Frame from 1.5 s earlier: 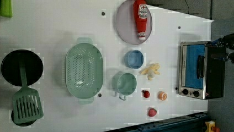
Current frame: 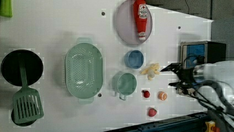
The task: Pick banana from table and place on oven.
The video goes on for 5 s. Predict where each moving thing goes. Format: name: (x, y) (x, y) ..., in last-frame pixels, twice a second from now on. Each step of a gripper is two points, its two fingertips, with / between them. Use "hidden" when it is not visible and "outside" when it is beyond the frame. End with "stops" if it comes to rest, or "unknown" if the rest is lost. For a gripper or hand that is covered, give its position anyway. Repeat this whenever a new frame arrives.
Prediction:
plush peeled banana: (151, 71) (151, 72) (159, 69) (173, 65) (187, 60) (207, 60) (230, 63) (229, 69) (228, 71) (220, 71) (220, 71)
black two-finger gripper: (160, 71)/(168, 84) (150, 68)/(158, 80) (153, 66)/(160, 76) (166, 64)/(173, 73) (179, 62)/(186, 70) outside outside (225, 69)/(231, 77) (222, 73)/(229, 79) (223, 66)/(233, 81) (216, 59)/(225, 69)

